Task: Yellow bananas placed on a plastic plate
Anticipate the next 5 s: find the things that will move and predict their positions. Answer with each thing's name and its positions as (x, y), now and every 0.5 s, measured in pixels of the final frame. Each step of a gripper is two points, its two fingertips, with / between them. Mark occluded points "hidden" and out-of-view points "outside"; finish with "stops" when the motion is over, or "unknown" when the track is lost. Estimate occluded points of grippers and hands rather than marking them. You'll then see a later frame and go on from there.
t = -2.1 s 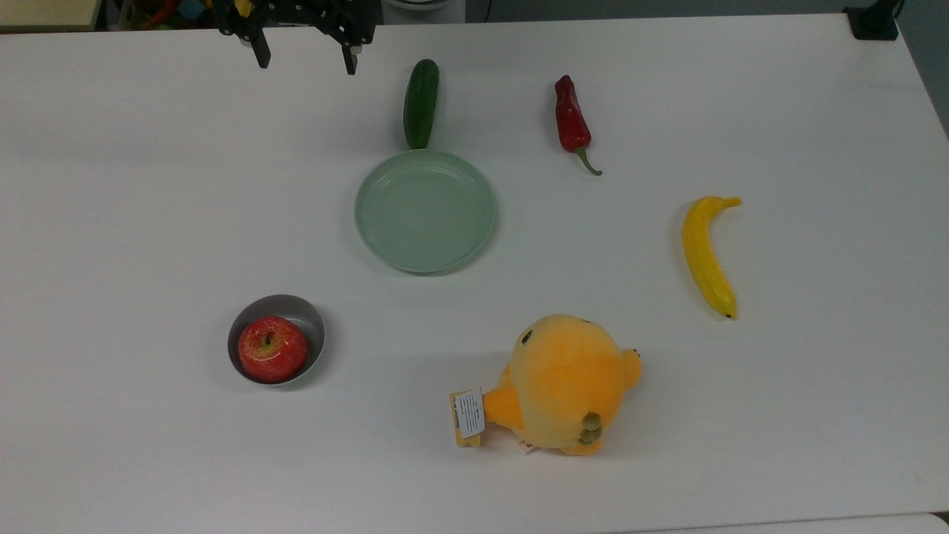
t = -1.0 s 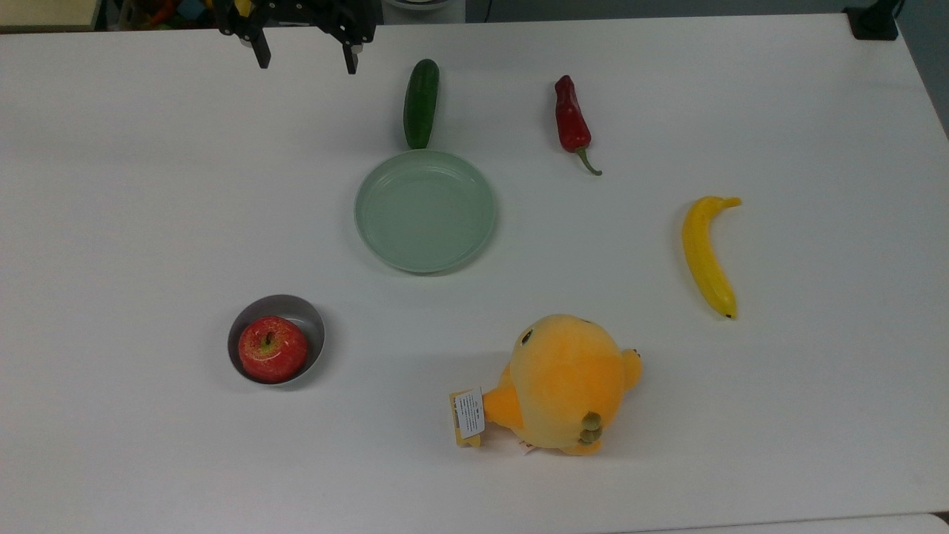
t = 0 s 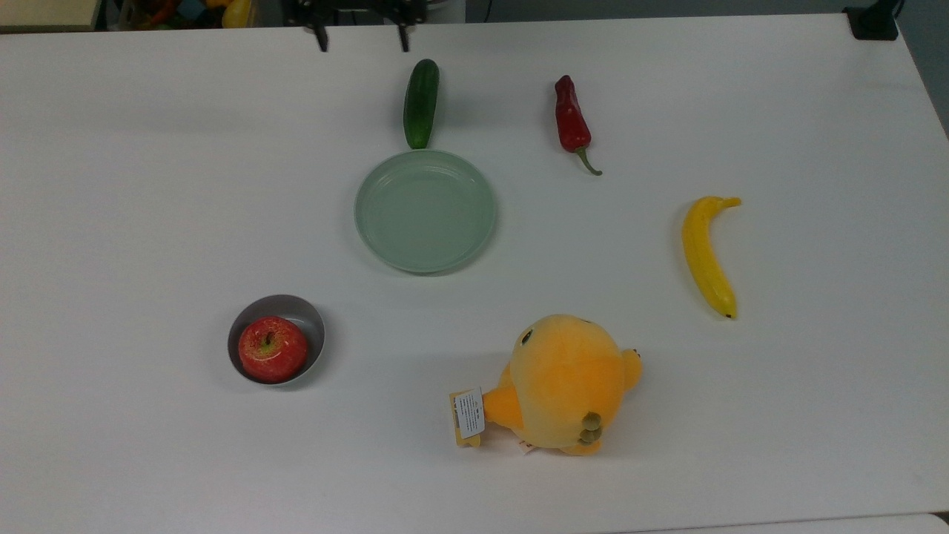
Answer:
gripper: (333, 47)/(406, 47) (466, 65)/(539, 64) (565, 108)/(635, 118) (622, 157)/(686, 173) (638, 173)/(702, 189) (654, 196)/(716, 209) (660, 195)/(723, 207) (663, 207)/(725, 219) (666, 223)/(723, 234) (683, 236)/(704, 239) (683, 240)/(704, 243)

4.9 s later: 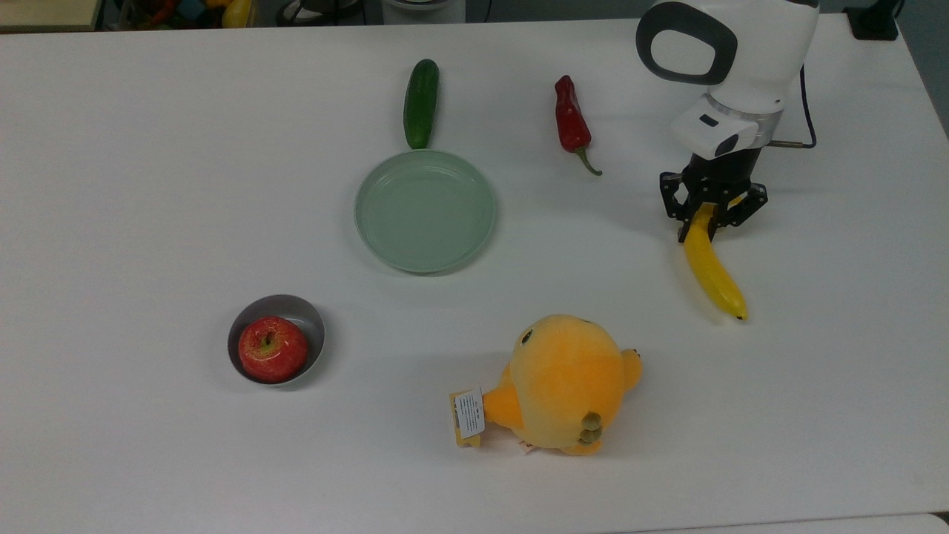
yellow banana: (709, 257) (681, 244) (595, 225) (502, 180) (451, 186) (448, 202) (435, 205) stops
gripper: (683, 239)/(704, 242) (657, 228)/(679, 232) (571, 210)/(593, 214) (476, 146)/(498, 149) (420, 151)/(442, 155) (424, 172)/(446, 176) (405, 167)/(458, 176) (374, 138)/(442, 154) (306, 7)/(388, 20) outside (276, 15)/(359, 23)

